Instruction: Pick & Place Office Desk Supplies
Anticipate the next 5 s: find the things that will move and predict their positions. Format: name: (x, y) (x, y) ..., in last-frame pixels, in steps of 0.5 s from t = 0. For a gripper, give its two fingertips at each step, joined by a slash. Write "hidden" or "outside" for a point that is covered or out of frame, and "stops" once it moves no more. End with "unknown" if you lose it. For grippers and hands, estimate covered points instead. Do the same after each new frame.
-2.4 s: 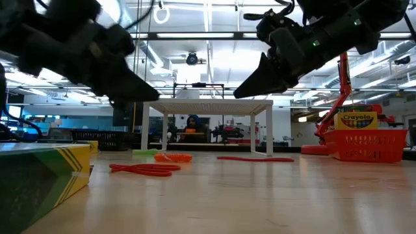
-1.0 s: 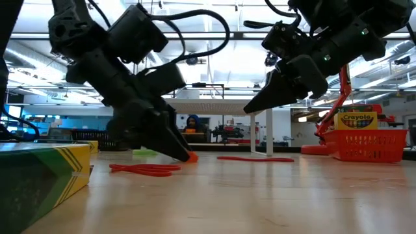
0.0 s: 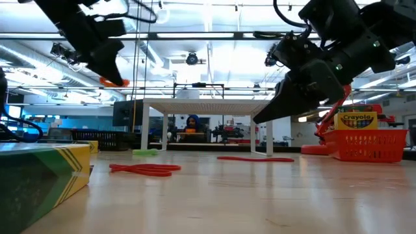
orange plastic cutter: (114, 82) (111, 100) (113, 114) hidden hidden hidden hidden hidden hidden hidden hidden
red rubber band: (255, 159) (255, 159) (255, 159) (255, 159) (255, 159) (255, 159) (255, 159) (244, 154) (233, 148) (219, 147) (203, 147)
robot's left gripper: (122, 85)/(123, 85) (106, 104)/(108, 105) (116, 124)/(119, 125) (112, 124)/(118, 127) (135, 96)/(136, 96) (133, 59)/(132, 59) (133, 65)/(133, 65) (140, 86)/(138, 85) (157, 96)/(151, 91) (186, 121)/(181, 123) (191, 124)/(191, 124)
robot's right gripper: (255, 120)/(255, 120) (259, 108)/(259, 108) (262, 104)/(261, 104) (249, 85)/(249, 85) (239, 69)/(239, 70) (245, 98)/(246, 99) (252, 149)/(255, 145) (251, 160)/(252, 158) (216, 131)/(217, 131) (201, 115)/(201, 115) (192, 103)/(192, 103)

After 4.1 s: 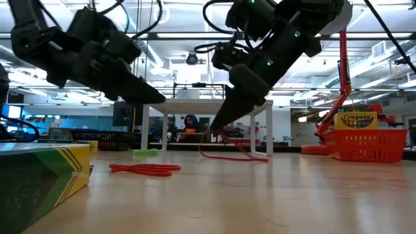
red rubber band: (231, 147) (216, 147) (200, 147) hidden hidden hidden hidden hidden hidden hidden hidden
robot's left gripper: (164, 99)/(157, 93) (190, 122)/(187, 125) (190, 126)/(190, 126) (184, 130)/(184, 130) (125, 56)/(125, 56) outside outside outside outside outside outside
robot's right gripper: (214, 128)/(214, 128) (198, 111)/(198, 111) (193, 103)/(193, 103) (205, 74)/(210, 74) (215, 88)/(216, 88) (216, 91)/(217, 91) (216, 90)/(216, 90) (216, 90)/(216, 91) (216, 90)/(216, 90) (215, 90)/(215, 90) (209, 80)/(209, 80)

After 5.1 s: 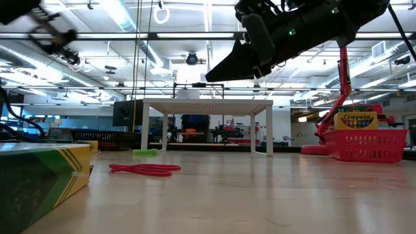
tan rubber band: hidden hidden hidden hidden hidden (46, 138) (14, 54) hidden hidden hidden hidden
robot's left gripper: outside (74, 20)/(73, 20) (111, 97)/(111, 97) (75, 141)/(64, 134) (62, 155)/(43, 155) (53, 154)/(52, 154) (41, 52)/(41, 52) outside outside outside (7, 50)/outside
robot's right gripper: (208, 78)/(209, 78) (215, 91)/(215, 91) (225, 97)/(225, 97) (225, 97)/(225, 97) (225, 98)/(225, 98) (225, 98)/(226, 98) (226, 99)/(226, 99) (226, 99)/(226, 99) (221, 96)/(221, 96) (219, 90)/(219, 90) (229, 102)/(229, 102)

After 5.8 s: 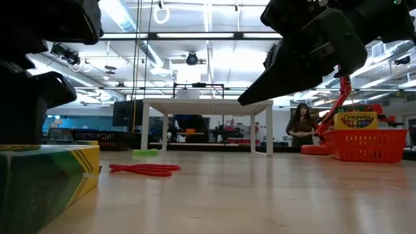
Crayola crayon box: (44, 184) (51, 169) (125, 134) (165, 103) (184, 95) (192, 106) (196, 121) (199, 127) stops
robot's left gripper: (34, 166)/outside (31, 140)/(29, 139) (119, 92)/(119, 92) (152, 63)/(152, 63) (167, 69)/(167, 70) (178, 95)/(178, 95) (188, 101)/(187, 105) (182, 77)/(180, 92) (132, 89)/(131, 90) (134, 66)/(134, 65) (146, 74)/(146, 73)
robot's right gripper: (242, 101)/(242, 101) (242, 101)/(241, 101) (258, 81)/(258, 81) (229, 47)/(231, 74) (215, 54)/(222, 71) (240, 38)/(245, 54) (243, 43)/(247, 59) (241, 45)/(246, 57) (219, 49)/(228, 60) (202, 75)/(207, 78) (198, 90)/(202, 94)

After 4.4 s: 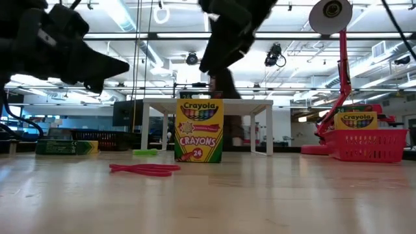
Crayola crayon box: (199, 127) (199, 127) (199, 127) (198, 120) (214, 105) (299, 89) (353, 103) (357, 122) (359, 128) (359, 130) (359, 132)
robot's left gripper: (127, 68)/(127, 68) (146, 73)/(146, 72) stops
robot's right gripper: (205, 69)/(212, 73) (195, 81)/(199, 86) (197, 97)/(202, 100) (198, 116)/(202, 117) (203, 89)/(205, 91) (303, 81)/(300, 82) (353, 93)/(350, 95) (355, 112)/(352, 112) (357, 120)/(354, 119) stops

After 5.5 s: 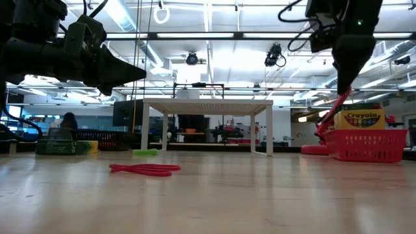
red rubber band: (145, 170) (145, 170) (145, 170) (145, 170) (145, 170) (145, 170) (145, 170) (145, 170) (142, 164) (99, 131) (70, 109)
robot's left gripper: (146, 74)/(146, 73) (146, 74)/(146, 73) (146, 74)/(146, 73) (146, 74)/(146, 73) (146, 72)/(146, 72) (157, 75)/(157, 75) (152, 120)/(147, 118) (133, 146)/(110, 145) (145, 171)/(128, 178) (108, 165)/(107, 165) (12, 46)/(12, 46)
robot's right gripper: (340, 95)/(340, 95) (357, 108)/(356, 107) (357, 128)/(357, 128) (361, 132)/(361, 131) (328, 113)/(328, 112) (288, 103)/(288, 103) (237, 96)/(237, 96) (238, 101)/(238, 102) (235, 98)/(236, 98) (232, 85)/(232, 85) (234, 101)/(235, 101)

